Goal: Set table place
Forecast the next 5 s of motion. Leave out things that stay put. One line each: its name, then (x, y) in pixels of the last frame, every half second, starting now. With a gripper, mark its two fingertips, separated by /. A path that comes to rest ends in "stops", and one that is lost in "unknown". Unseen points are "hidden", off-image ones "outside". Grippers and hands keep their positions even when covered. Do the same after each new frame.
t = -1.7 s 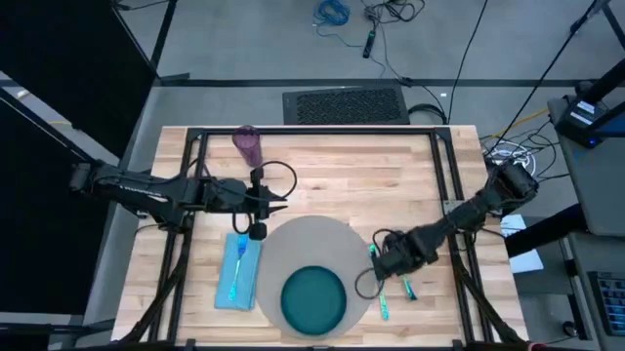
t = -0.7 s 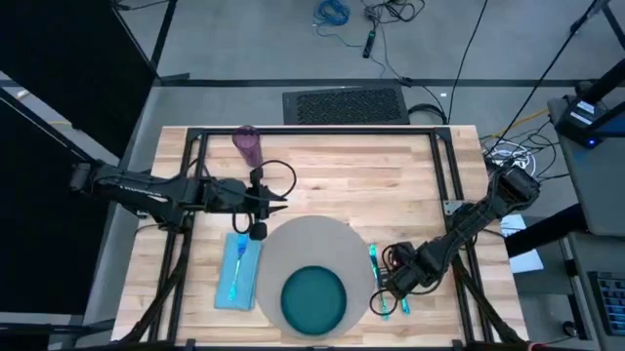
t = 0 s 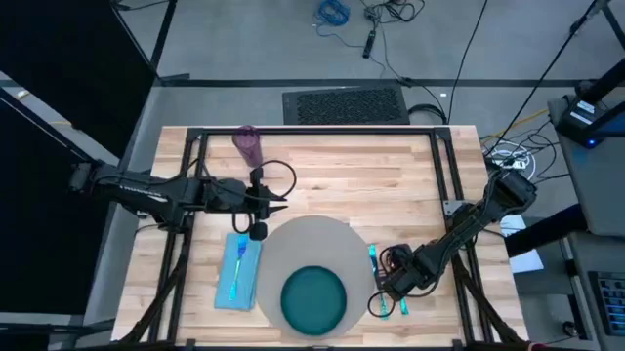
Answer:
left gripper: (288, 206)/(288, 200) (288, 206)/(288, 199) (289, 206)/(289, 199) (284, 194)/(282, 186) (270, 164)/(266, 154) (232, 119)/(228, 109) (238, 127)/(242, 117) (239, 128)/(249, 117) (240, 127)/(253, 115) (243, 134)/(255, 121) (246, 138)/(258, 125)
right gripper: (394, 282)/(403, 280) (391, 277)/(401, 274) (388, 273)/(398, 269) (380, 251)/(386, 245) (362, 202)/(358, 193) (363, 183)/(360, 176) stops

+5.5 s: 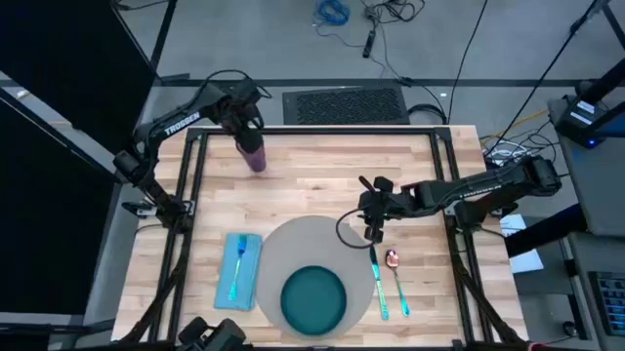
purple translucent cup: (250, 151) (257, 157) (270, 167) (296, 185) (297, 203) (293, 201) (289, 200) (293, 192) (293, 181) (291, 173) (293, 164)
left gripper: (248, 141)/(260, 130) (256, 147)/(268, 137) (268, 163)/(279, 154) (289, 177)/(297, 168) (292, 193)/(300, 184) (289, 193)/(298, 185) (287, 193)/(296, 186) (285, 186)/(294, 177) (279, 172)/(288, 162) (277, 164)/(286, 154) (277, 154)/(286, 145)
right gripper: (361, 181)/(358, 175) (361, 181)/(358, 175) (355, 188)/(353, 181) (333, 220)/(330, 209) (323, 217)/(319, 206) (334, 196)/(330, 186) (345, 175)/(341, 166) (358, 164)/(356, 157) (333, 176)/(336, 164) (331, 164)/(338, 146) (332, 158)/(343, 137)

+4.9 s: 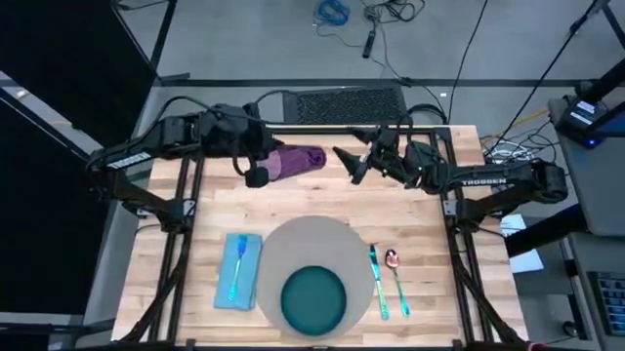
purple translucent cup: (292, 162) (297, 171) (322, 182) (325, 186) (327, 189) (329, 190) (329, 190) (329, 190) (329, 190) (328, 188) (328, 184)
left gripper: (275, 153)/(285, 143) (281, 159)/(292, 150) (309, 171)/(318, 163) (315, 176)/(324, 168) (320, 181)/(329, 172) (321, 181)/(331, 172) (321, 181)/(331, 173) (322, 181)/(332, 173) (322, 183)/(335, 171) (321, 173)/(328, 159) (310, 160)/(309, 146)
right gripper: (332, 147)/(347, 129) (333, 202)/(329, 168) (327, 198)/(325, 166) (323, 202)/(322, 171) (319, 206)/(321, 176) stops

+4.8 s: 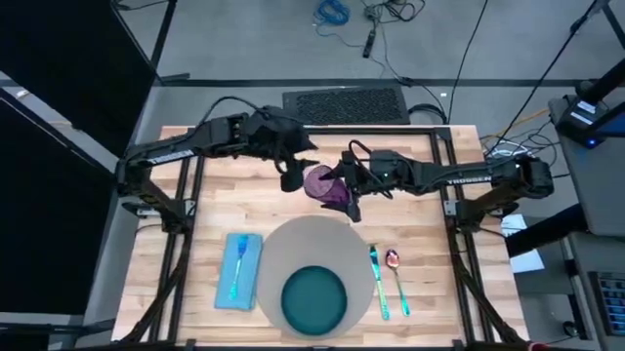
purple translucent cup: (327, 186) (330, 181) (332, 188) (342, 193) (345, 197) (358, 199) (352, 204) (340, 214) (333, 223) stops
left gripper: (319, 162)/(318, 148) (297, 156)/(294, 142) (290, 158)/(287, 144) (289, 160)/(285, 145) (289, 160)/(285, 145) (288, 160)/(284, 146) stops
right gripper: (320, 206)/(318, 178) (321, 200)/(322, 174) (324, 207)/(323, 180) (333, 211)/(333, 185) (336, 215)/(336, 190) (347, 214)/(348, 191) (341, 219)/(341, 196) (331, 230)/(330, 206) (323, 238)/(322, 215) stops

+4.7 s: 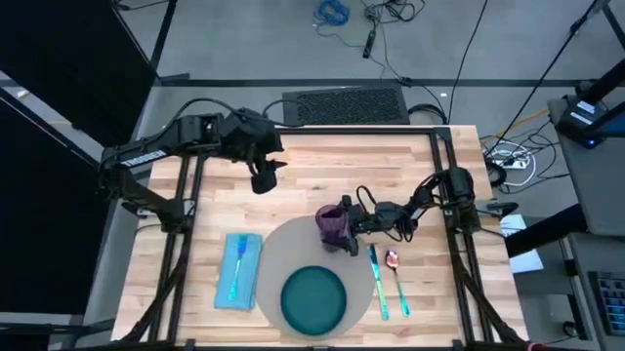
right gripper: (321, 240)/(320, 215) (322, 242)/(320, 217) (323, 245)/(320, 219) (323, 248)/(319, 221) (323, 251)/(319, 224) (324, 253)/(319, 226) (324, 255)/(319, 228) (331, 250)/(328, 222) (334, 245)/(333, 218) stops

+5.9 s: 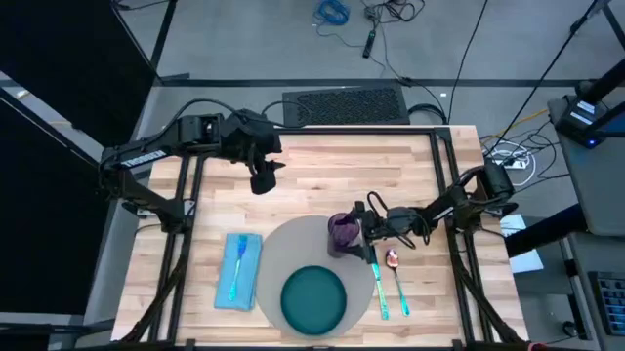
left gripper: (286, 165)/(282, 151) (286, 165)/(282, 151) (286, 165)/(282, 151) (286, 165)/(282, 151) (286, 165)/(282, 151) (287, 165)/(283, 151) (290, 165)/(286, 152) (292, 166)/(288, 153) (301, 181)/(299, 168) (311, 201)/(312, 187) (320, 220)/(325, 206)

